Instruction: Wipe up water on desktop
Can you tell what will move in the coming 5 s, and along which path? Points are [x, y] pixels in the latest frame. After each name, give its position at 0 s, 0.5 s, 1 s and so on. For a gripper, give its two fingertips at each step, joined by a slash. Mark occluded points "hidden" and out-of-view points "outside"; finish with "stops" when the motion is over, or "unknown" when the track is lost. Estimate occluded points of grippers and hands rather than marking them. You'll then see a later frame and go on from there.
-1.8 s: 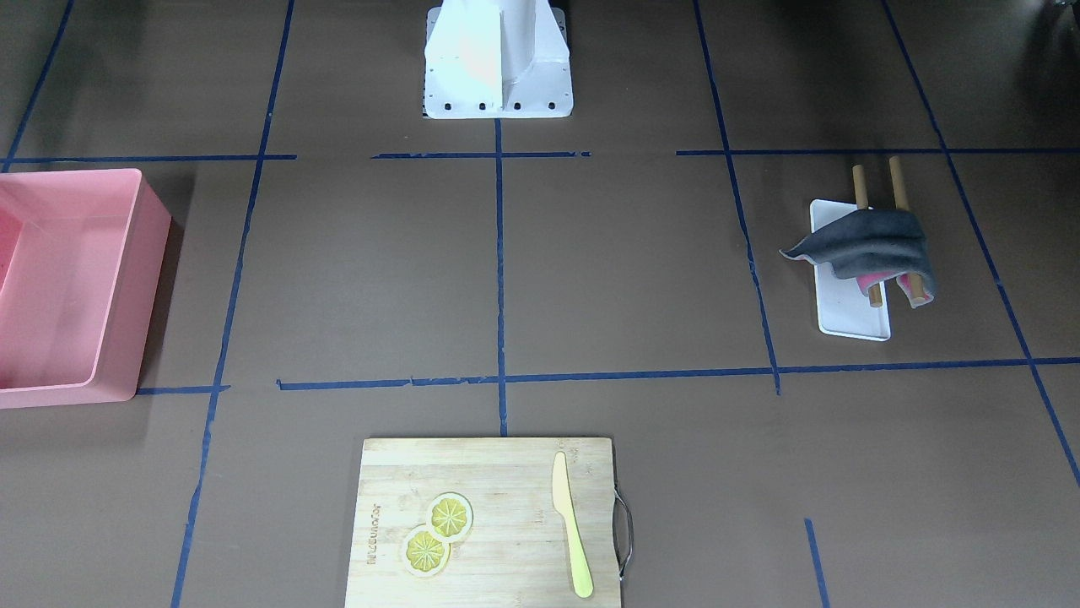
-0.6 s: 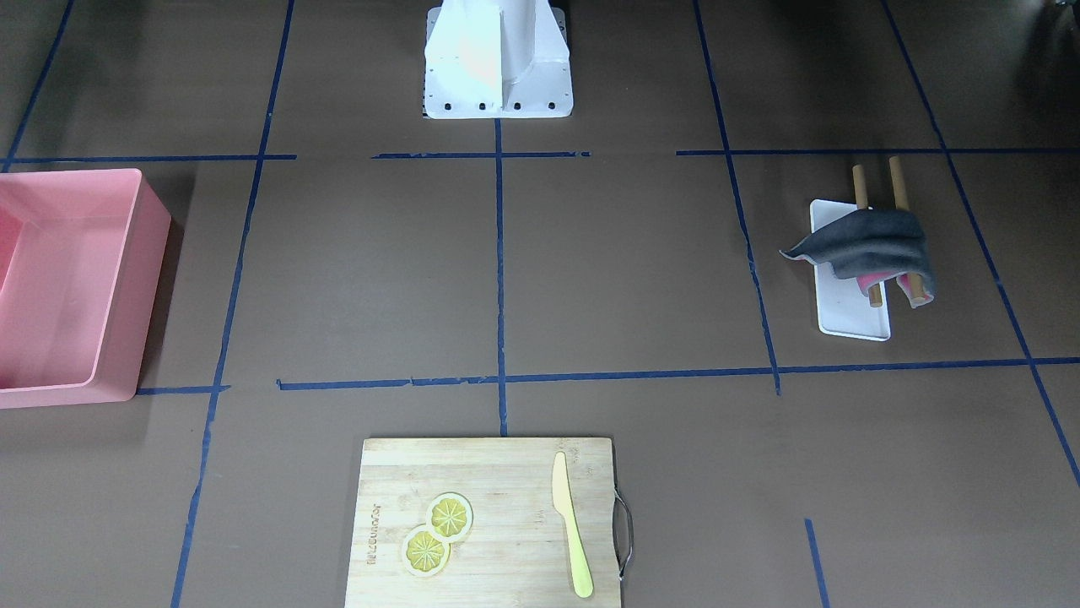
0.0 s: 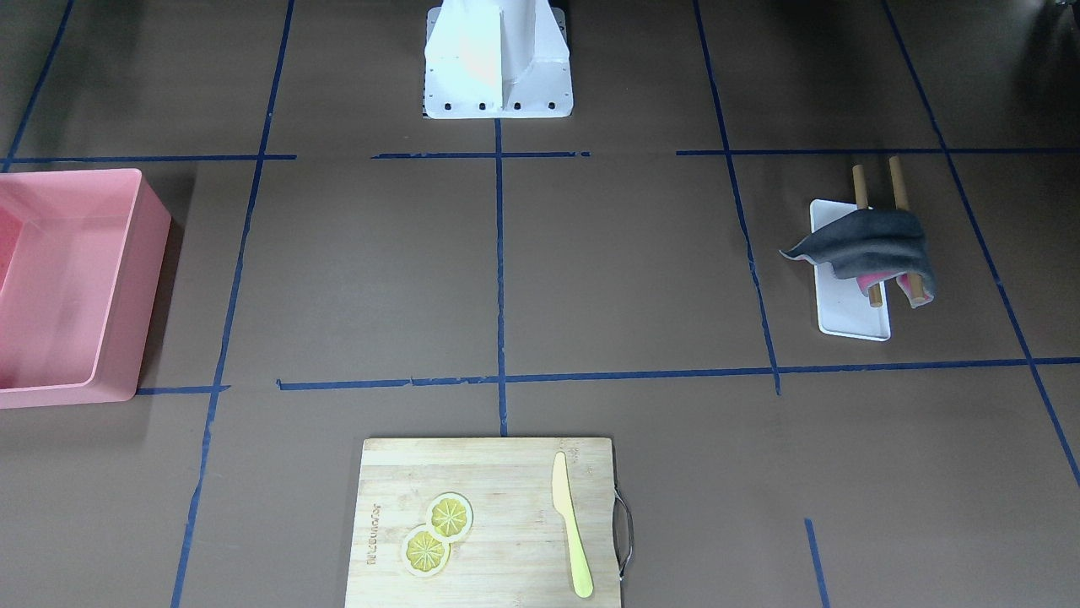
grey and pink cloth: [867, 252] [867, 252] [867, 252] [867, 252] [868, 254] [869, 255] [861, 256] [757, 253] [654, 249] [550, 245] [510, 250]
robot's left gripper: outside [1074, 235]/[1008, 224] [974, 252]/[916, 244] [943, 254]/[907, 249] [932, 255]/[899, 250] [921, 256]/[900, 253] [903, 255]/[902, 255] [847, 253]/[846, 252] [667, 230]/[665, 230] [554, 213]/[553, 213] [505, 229]/[504, 229]
robot's right gripper: outside outside outside outside outside outside outside outside [97, 265]/[34, 292] [289, 219]/[229, 252] [424, 174]/[367, 211]

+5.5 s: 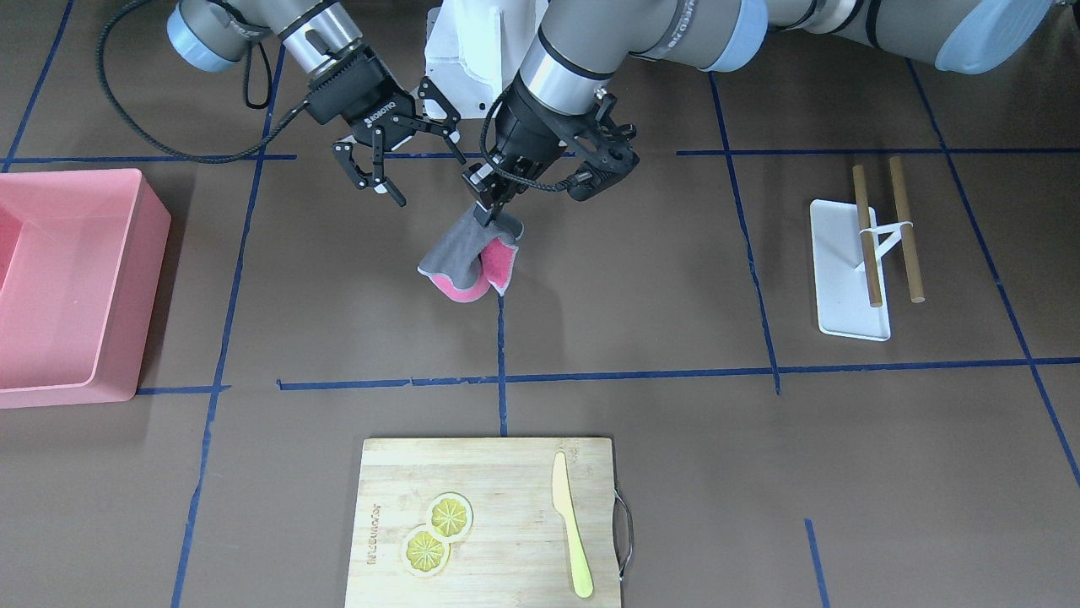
grey and pink cloth: [471, 255] [454, 233] [452, 224] [452, 217] [455, 212] [458, 210] [444, 215] [414, 227] [386, 240] [386, 243] [382, 247]
robot's left gripper: [476, 217]/[475, 218] [462, 201]/[461, 201] [459, 193]/[458, 193] [456, 184]/[455, 184] [453, 181]/[452, 181] [455, 180]/[453, 181] [488, 160]/[456, 170] [602, 176]/[557, 182] [674, 219]/[626, 223] [753, 274]/[700, 280] [873, 295]/[815, 300]
robot's right gripper: [471, 166]/[416, 204] [477, 170]/[419, 205] [478, 173]/[419, 205] [476, 176]/[421, 205] [469, 183]/[441, 197] [457, 185]/[454, 186] [449, 190]/[446, 191] [418, 212]/[415, 213] [332, 248]/[329, 249] [271, 256]/[268, 256] [406, 244]/[403, 244]

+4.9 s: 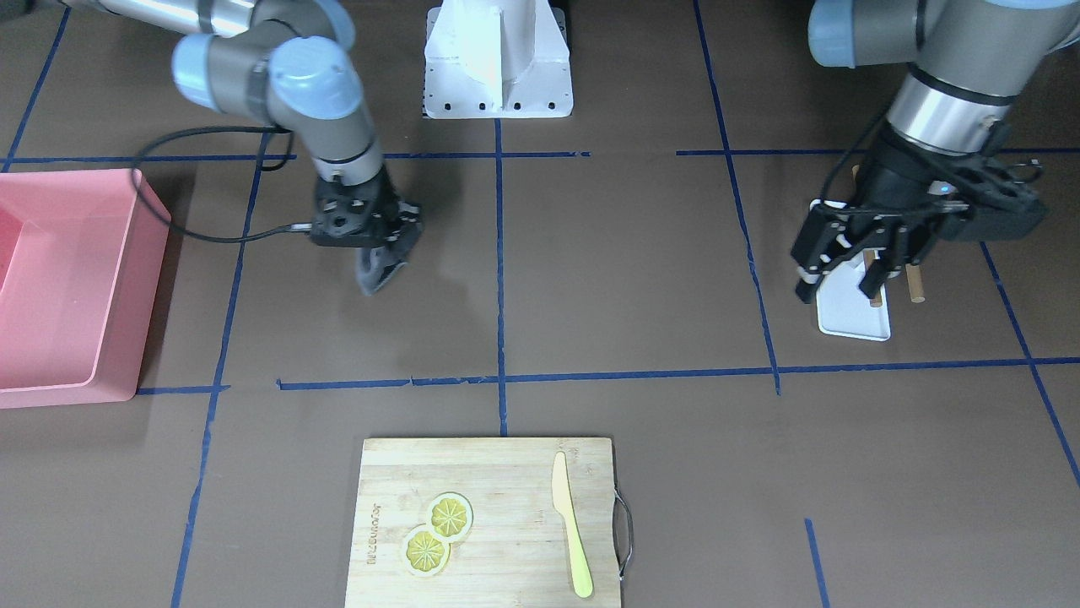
grey and pink cloth: [386, 247] [350, 251] [315, 255] [319, 255] [369, 253] [419, 250] [416, 253] [322, 266] [195, 241] [85, 226] [28, 246]
robot's left gripper: [856, 295]/[799, 300] [952, 292]/[889, 295] [1014, 285]/[937, 286] outside/[1002, 265] outside/[1008, 248] outside/[1007, 243] outside/[1007, 239] outside/[1007, 239] outside/[1005, 236] outside/[1005, 234] outside/[1003, 227]
robot's right gripper: [388, 247]/[385, 247] [452, 245]/[449, 245] [348, 268]/[345, 268] [287, 265]/[284, 265] [392, 258]/[389, 257] [476, 258]/[473, 257] [409, 263]/[406, 263] [318, 268]/[315, 267] [190, 219]/[186, 218] [4, 192]/outside outside

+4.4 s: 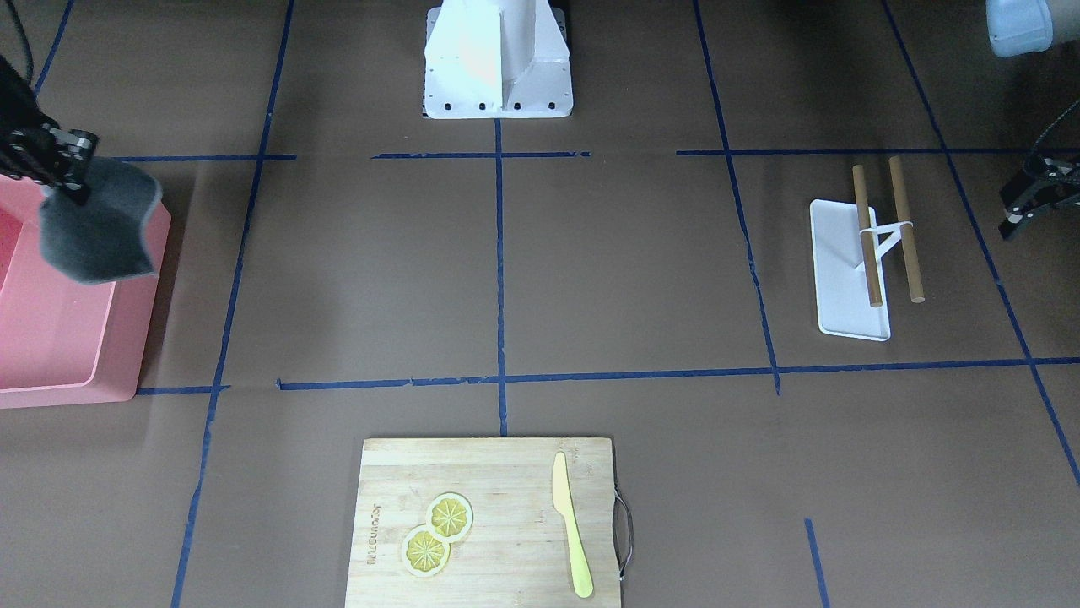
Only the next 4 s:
grey and pink cloth: [100, 221] [43, 241] [18, 268] [56, 302] stops
robot's left gripper: outside/[1005, 235] outside/[1004, 229] [1074, 230]/[997, 223] [1078, 224]/[1004, 215] outside/[1077, 216] outside stops
robot's right gripper: [42, 193]/[38, 193] outside outside outside outside outside outside stops

